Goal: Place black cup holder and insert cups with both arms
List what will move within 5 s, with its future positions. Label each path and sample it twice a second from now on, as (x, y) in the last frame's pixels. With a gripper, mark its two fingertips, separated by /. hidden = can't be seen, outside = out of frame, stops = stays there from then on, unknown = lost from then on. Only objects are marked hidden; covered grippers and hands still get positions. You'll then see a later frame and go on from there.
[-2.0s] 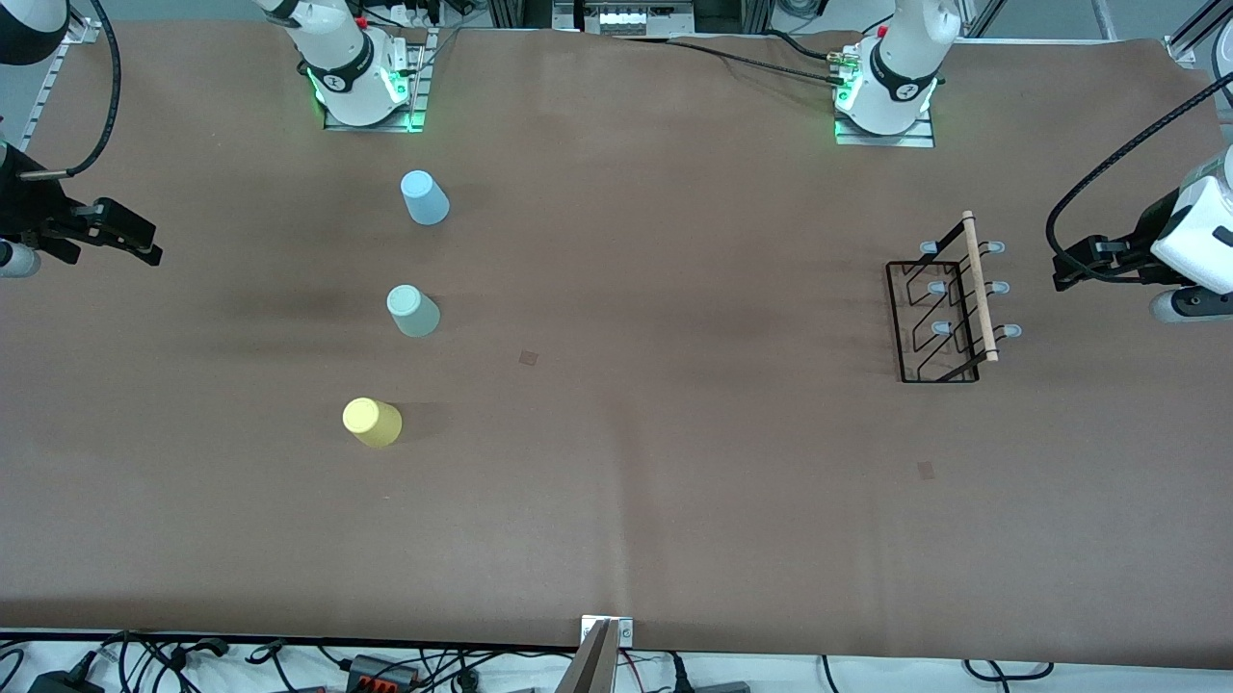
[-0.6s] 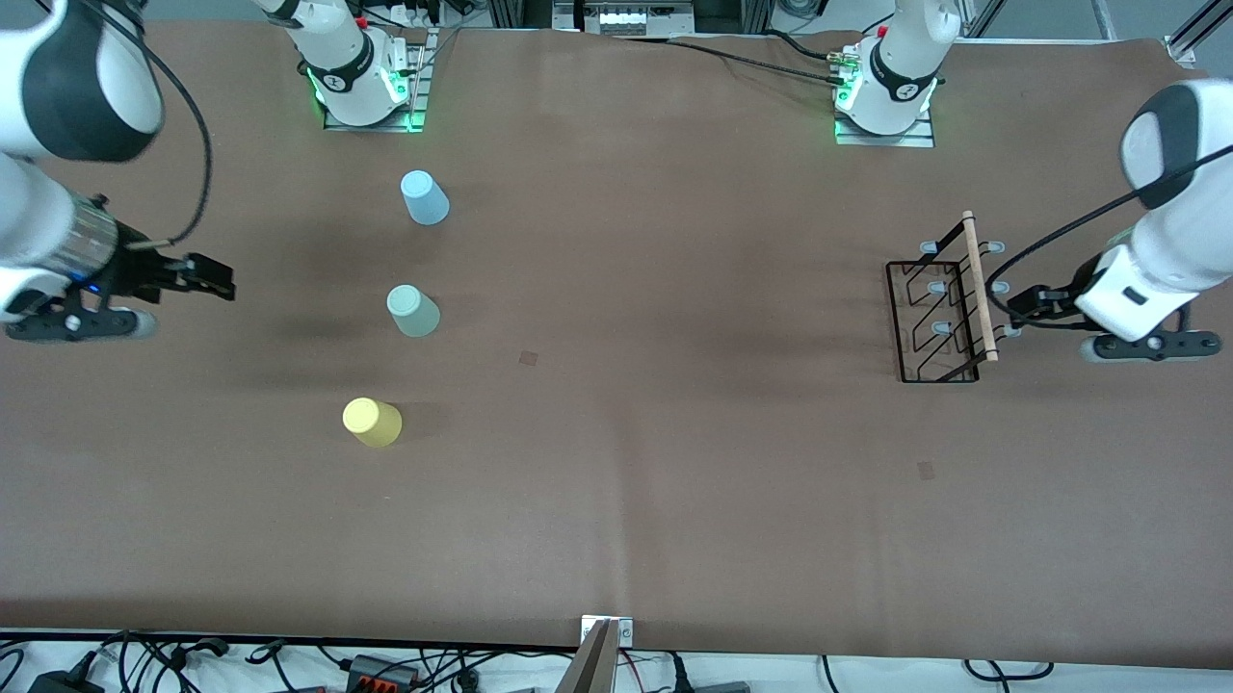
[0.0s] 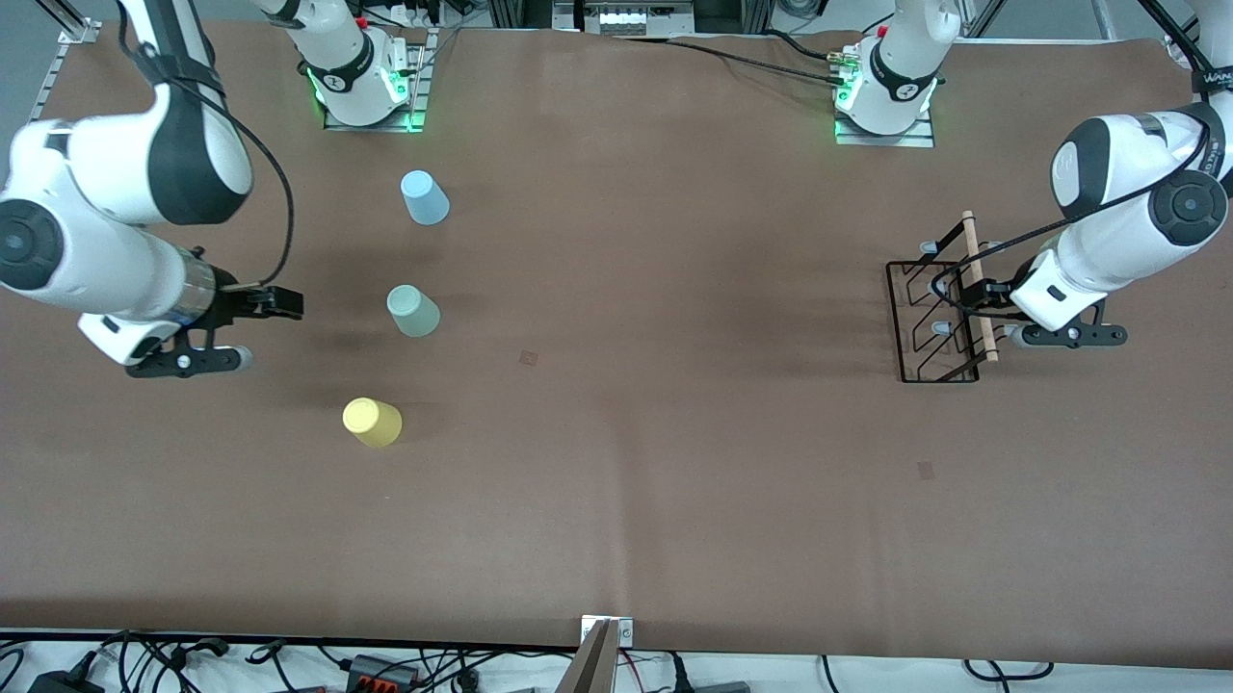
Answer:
black wire cup holder with wooden handle: (948, 308) (947, 308) (927, 298) (908, 289) (774, 270) (643, 266) (594, 279) (595, 286) stops
pale green cup: (412, 310) (412, 310) (412, 310) (412, 310) (412, 310) (412, 310) (411, 310) (409, 311) (405, 309) (438, 276) (476, 257)
robot's left gripper: (971, 310)/(1029, 310) (970, 299)/(1006, 299) (968, 291)/(977, 290) (938, 280)/(948, 279) (785, 255)/(796, 254) (622, 241)/(633, 240) (580, 254)/(590, 254) (584, 268)/(594, 268) (586, 276)/(631, 273) (716, 293)/(782, 281) (865, 284)/(936, 271)
robot's right gripper: (231, 318)/(294, 313) (308, 316)/(367, 316) (342, 311)/(396, 313) (363, 308)/(414, 311) (374, 306)/(424, 310) (377, 301)/(426, 306) (378, 298)/(427, 302) (388, 298)/(421, 301) (375, 297)/(412, 300) (399, 266)/(438, 265) (489, 220)/(529, 221)

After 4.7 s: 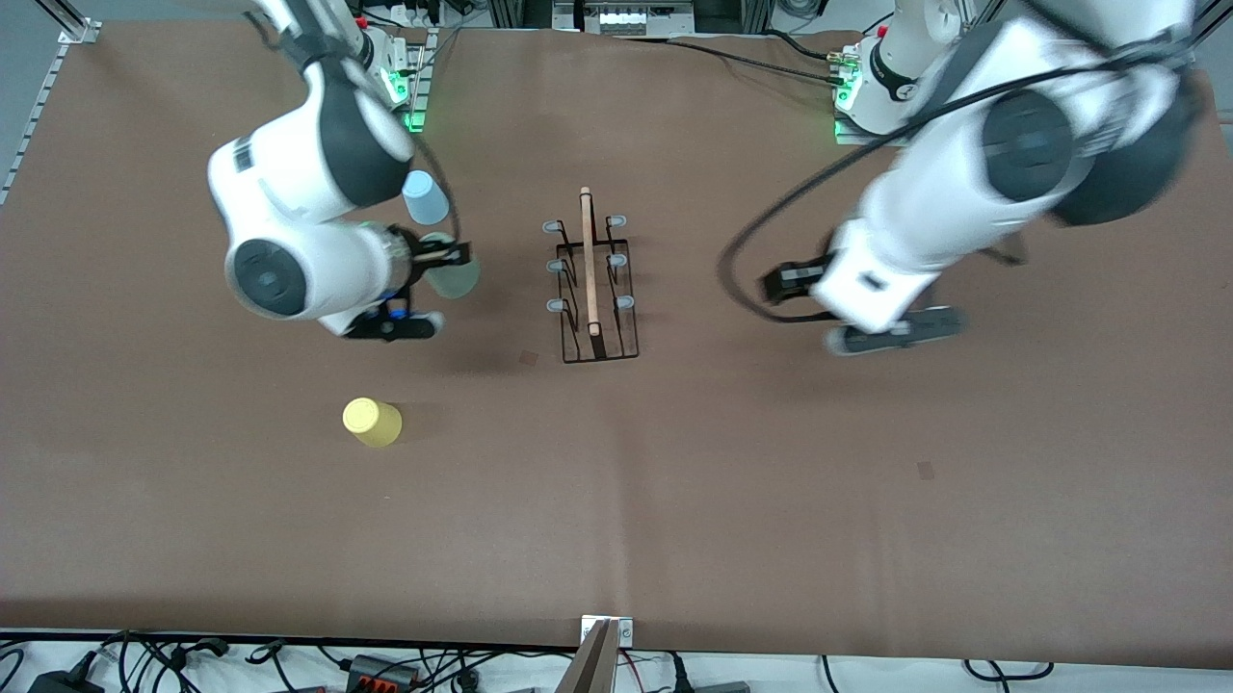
pale green cup: (449, 266) (488, 253) (527, 241) (557, 231) hidden hidden (559, 243) stops
robot's left gripper: (775, 297)/(843, 285) (866, 277)/(936, 264) (920, 270)/(992, 263) (994, 263)/(1066, 264) (1008, 267)/(1078, 259) (1018, 272)/(1089, 263) (1020, 273)/(1092, 264) stops
robot's right gripper: (420, 250)/(460, 250) (510, 215)/(550, 215) (524, 215)/(563, 215) (524, 212)/(563, 212) (526, 218)/(564, 218) (518, 233)/(572, 236) (379, 322)/(434, 341) (297, 415)/(350, 433) (325, 418)/(375, 435) (334, 416)/(385, 426) (345, 419)/(380, 424)

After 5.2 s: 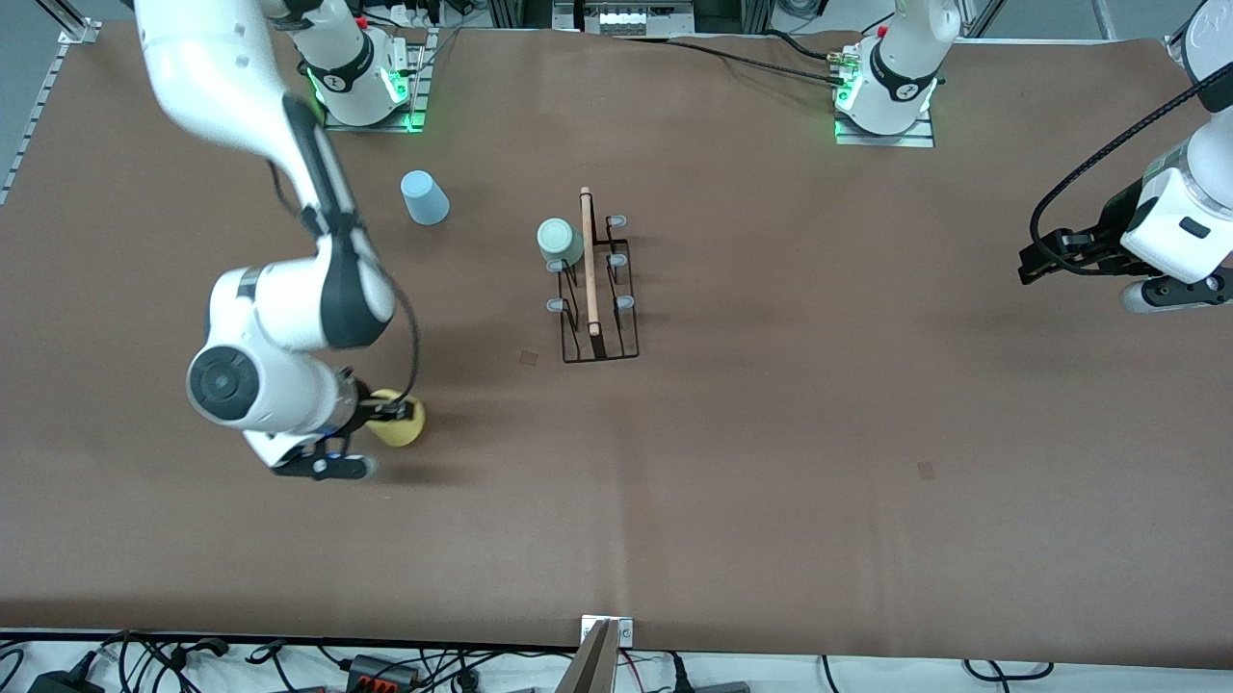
yellow cup: (393, 418) (477, 367) (541, 327) (554, 317) stops
robot's right gripper: (366, 411)/(404, 413) (458, 349)/(501, 350) (520, 311)/(562, 314) (529, 304)/(570, 307) (533, 300)/(572, 303) (518, 307)/(575, 313) (406, 343)/(469, 357) (323, 364)/(389, 380) (290, 365)/(357, 381) (140, 351)/(213, 362) (48, 335)/(123, 341)

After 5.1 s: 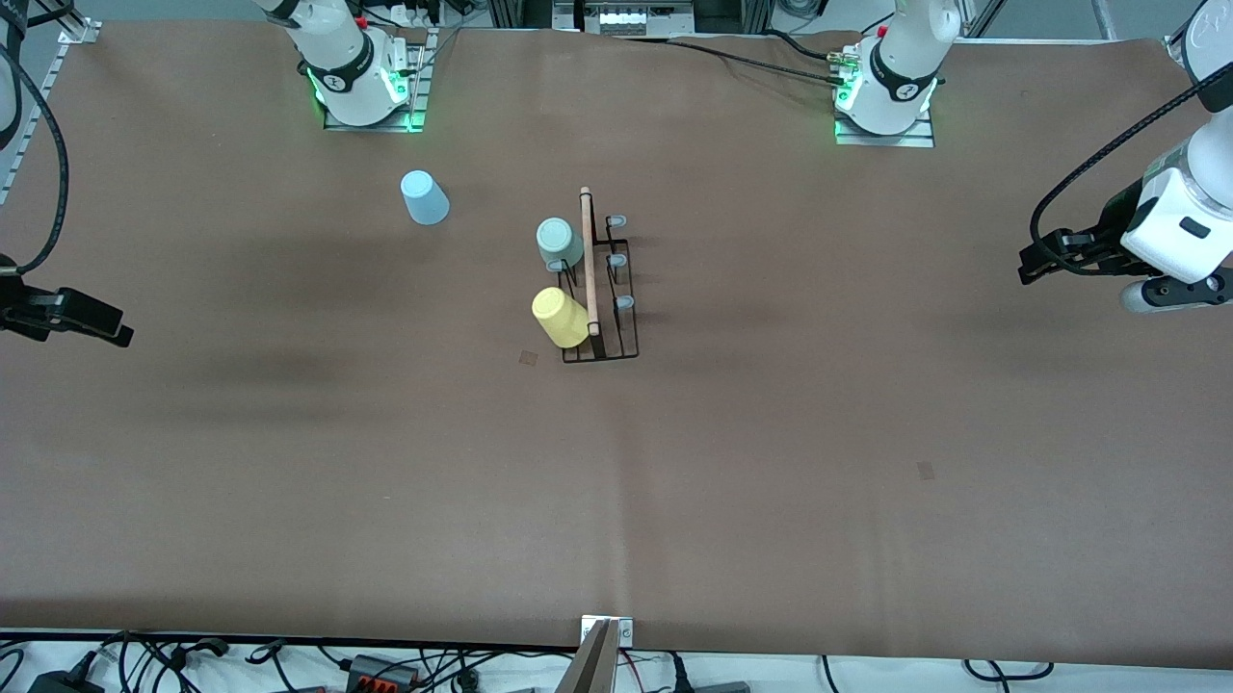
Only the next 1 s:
robot's right gripper: (52, 333)/(127, 339) (73, 301)/(145, 305) (72, 266)/(146, 271)

